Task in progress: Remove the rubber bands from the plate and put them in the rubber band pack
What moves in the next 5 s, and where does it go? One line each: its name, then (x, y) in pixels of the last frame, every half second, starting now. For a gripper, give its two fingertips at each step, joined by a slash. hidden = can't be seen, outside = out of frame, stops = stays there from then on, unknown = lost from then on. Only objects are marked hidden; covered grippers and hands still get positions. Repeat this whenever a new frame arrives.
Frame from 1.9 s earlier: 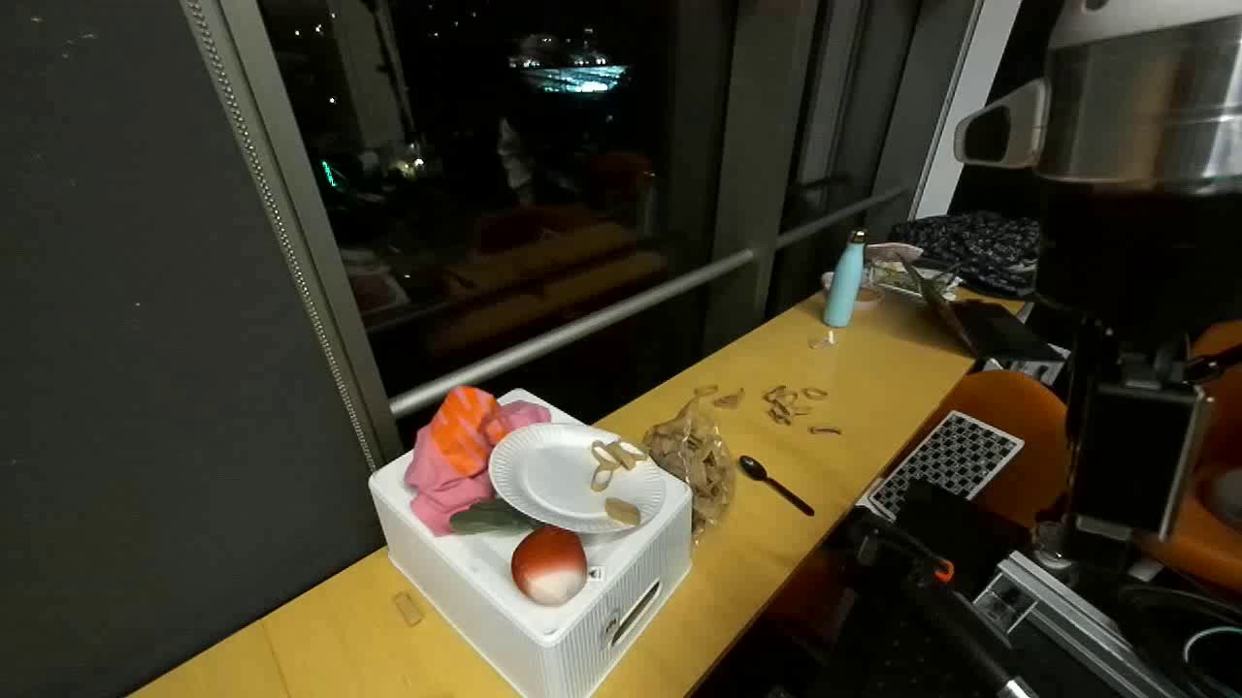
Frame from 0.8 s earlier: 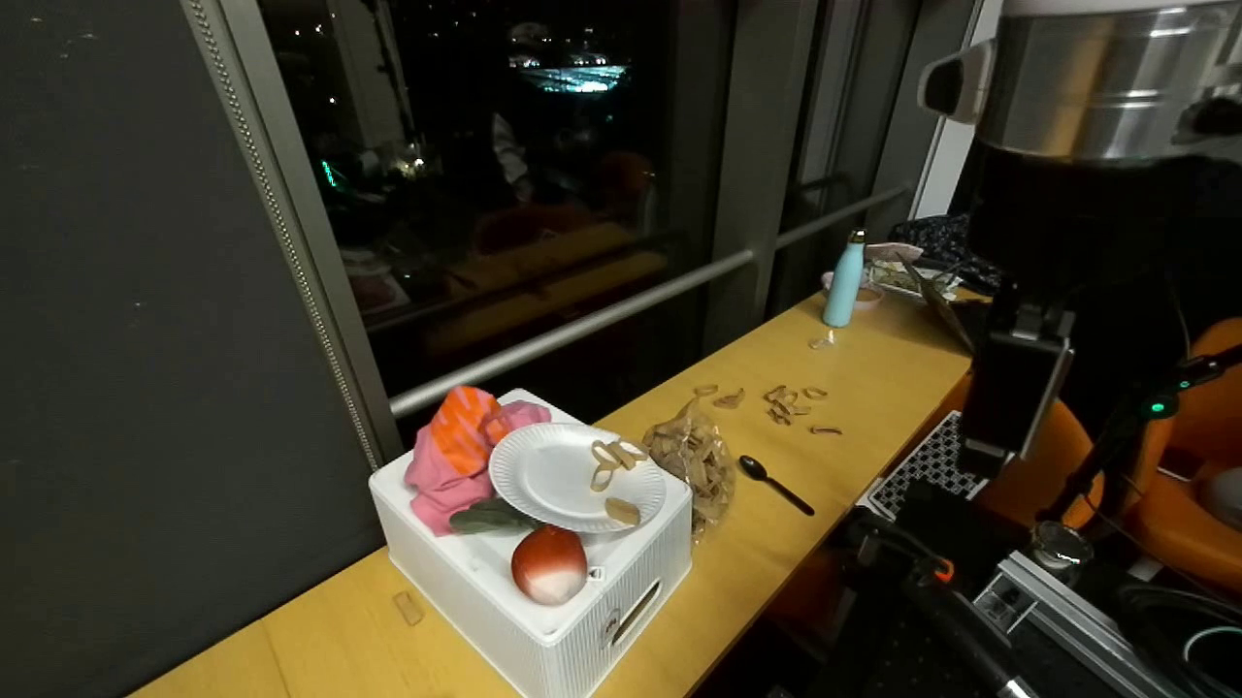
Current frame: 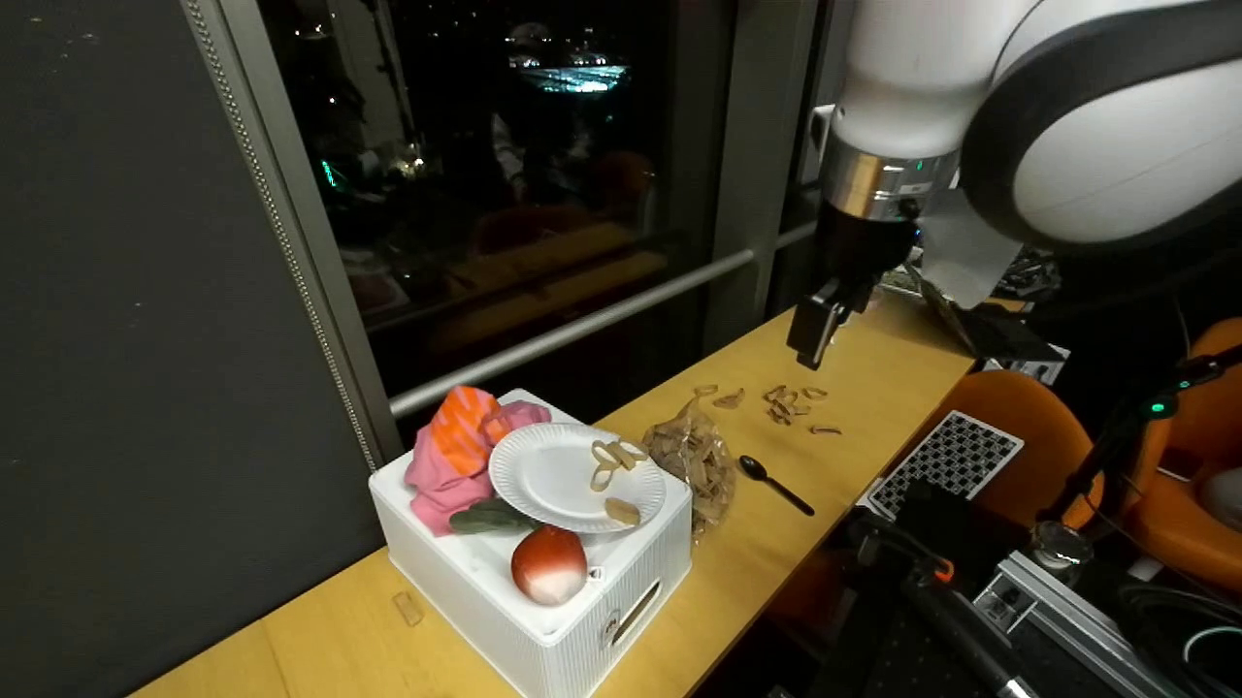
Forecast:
gripper: (854, 307)/(812, 358) (790, 329)/(747, 377) (709, 378)/(664, 424) (642, 432)/(596, 477) (641, 443)/(598, 488) (659, 419)/(614, 454) (654, 416)/(610, 448) (621, 418)/(577, 447) (611, 435)/(565, 462) (653, 438)/(609, 467) (659, 419)/(619, 450)

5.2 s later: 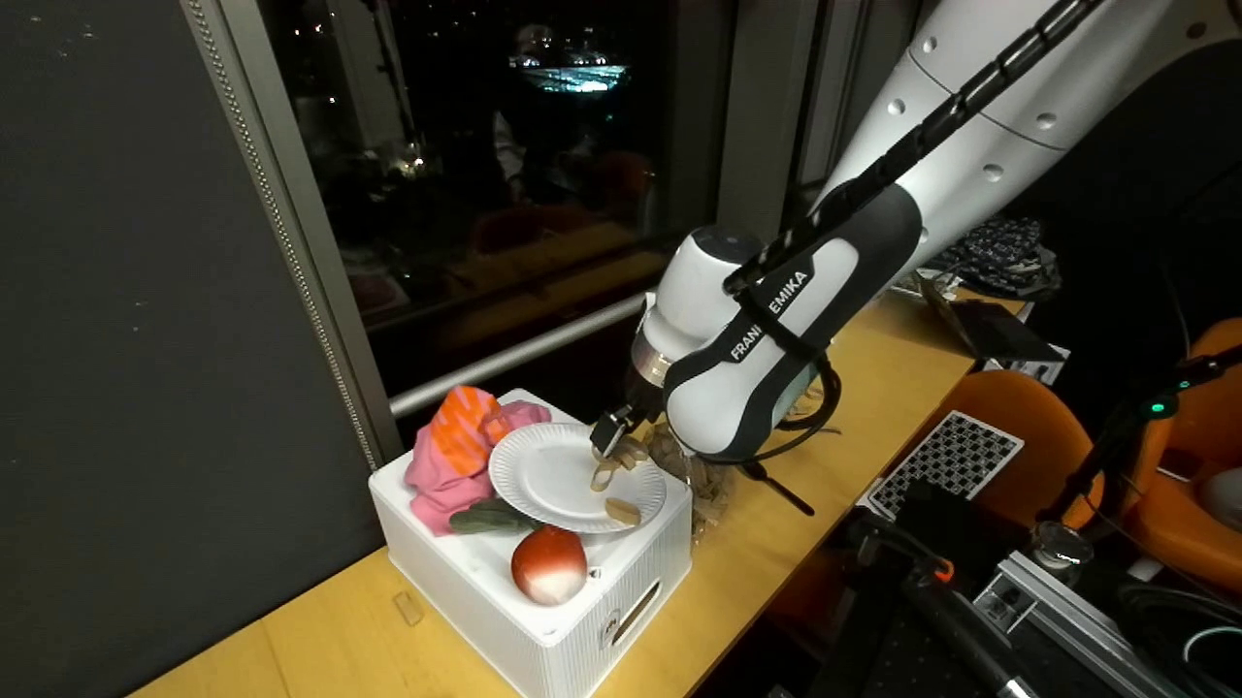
loose tan rubber bands: (615, 461) (615, 461) (615, 461) (618, 468) (619, 464) (639, 449) (671, 429) (699, 435) (717, 443) (682, 461) (695, 454)
gripper: (647, 419)/(606, 451) (627, 438)/(586, 472) (633, 440)/(592, 473) (640, 444)/(603, 474) (631, 453)/(617, 463) (629, 444)/(627, 446) (678, 430)/(675, 432) (750, 453)/(747, 454) (730, 437)/(727, 438) (693, 454)/(691, 456) (717, 451)/(714, 452)

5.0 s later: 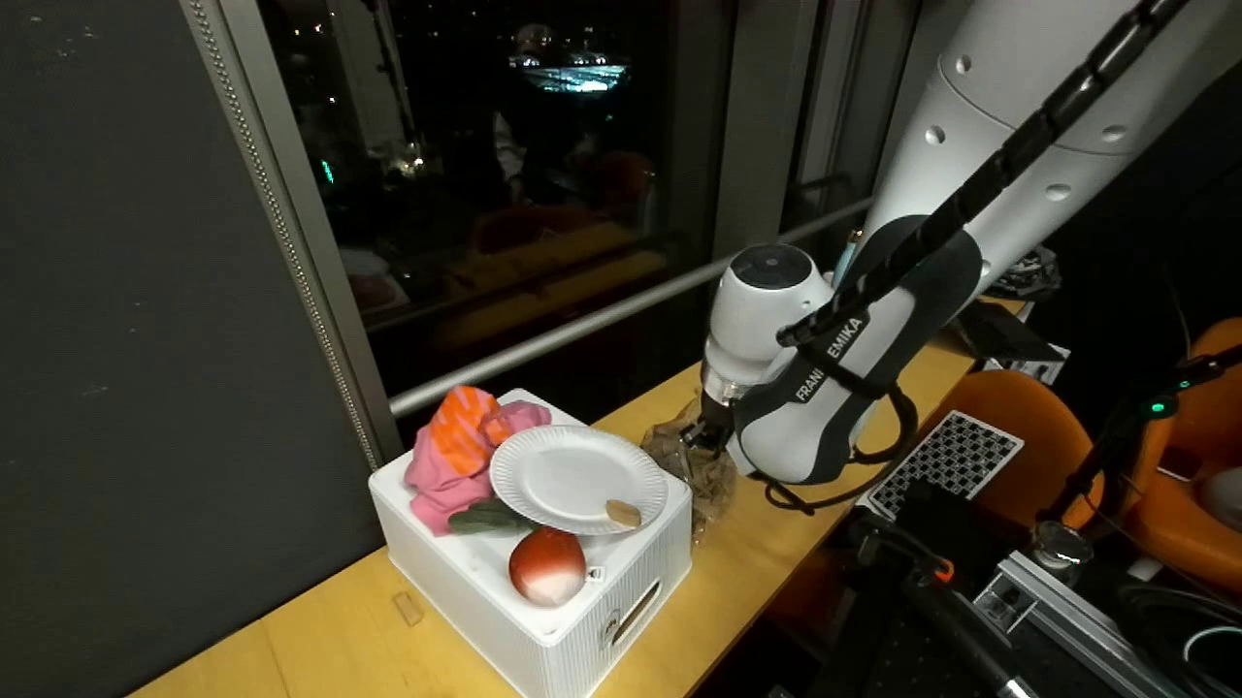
gripper: (717, 451)/(714, 452) (709, 429)/(706, 431) (707, 427)/(691, 436) (745, 420)/(702, 446) (682, 385)/(628, 413) (610, 443)/(547, 470) (632, 461)/(570, 486) (637, 481)/(575, 506) (650, 491)/(590, 516) (652, 495)/(610, 512) (637, 500)/(629, 504)

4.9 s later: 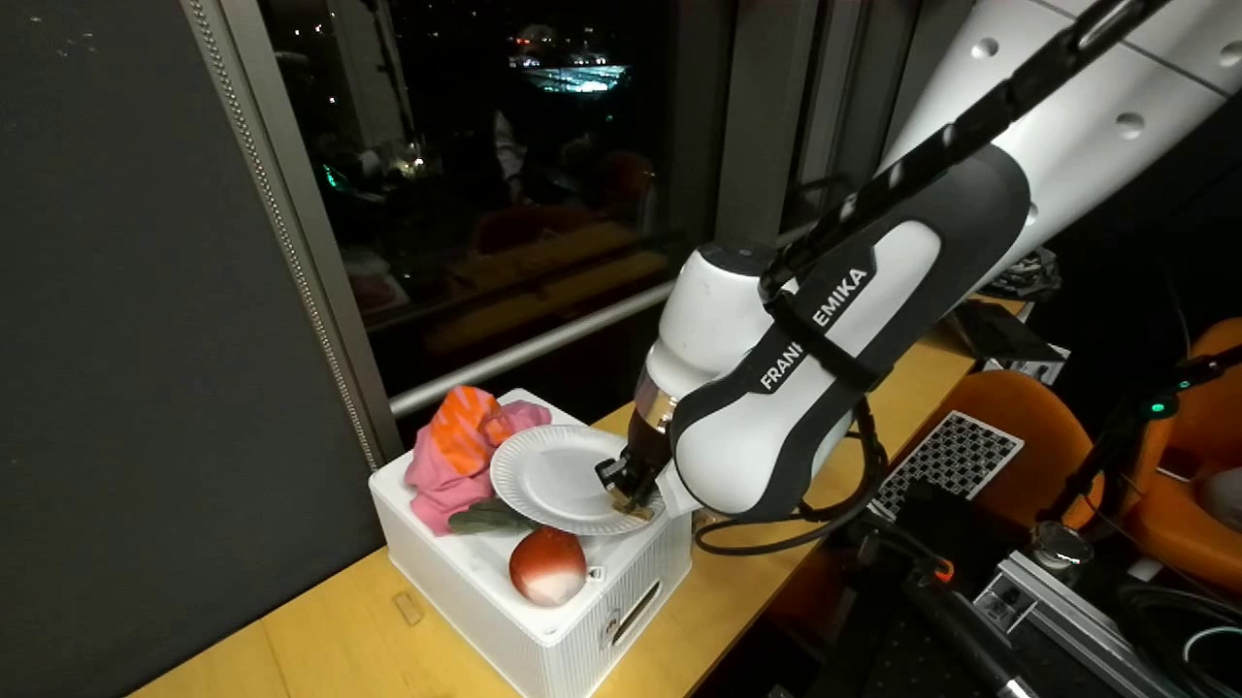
small bundle of tan rubber bands: (631, 508) (635, 507) (637, 505) (635, 506) (635, 506) (635, 506) (638, 504) (644, 500) (658, 485) (675, 466) (692, 447)
gripper: (639, 500)/(626, 505) (638, 498)/(637, 498) (652, 489)/(648, 490) (666, 482)/(630, 495) (665, 482)/(615, 501) (661, 485)/(609, 505) (650, 500)/(621, 511) (638, 503)/(637, 504) (698, 476)/(697, 476) (754, 448)/(753, 448) (720, 446)/(718, 447)

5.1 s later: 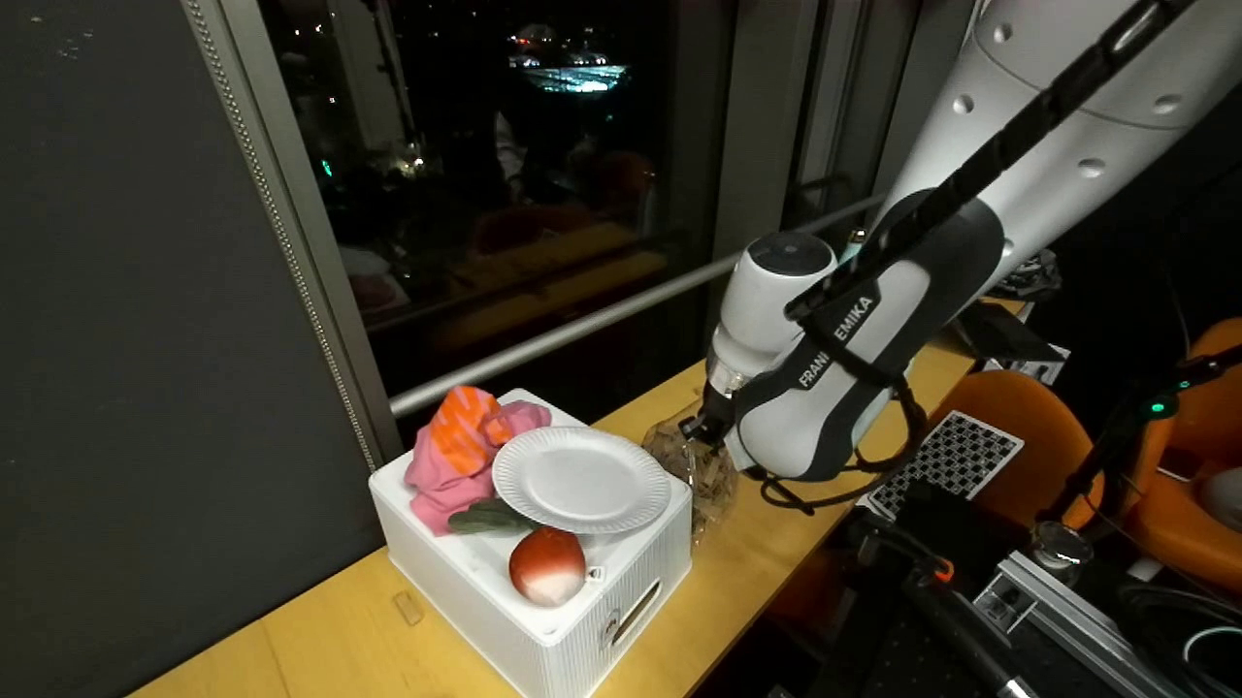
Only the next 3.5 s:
gripper: (715, 448)/(713, 448) (713, 447)/(703, 451) (719, 434)/(679, 450) (739, 422)/(684, 443) (786, 334)/(733, 353) (798, 262)/(748, 273) (738, 288)/(690, 280) (735, 308)/(688, 299)

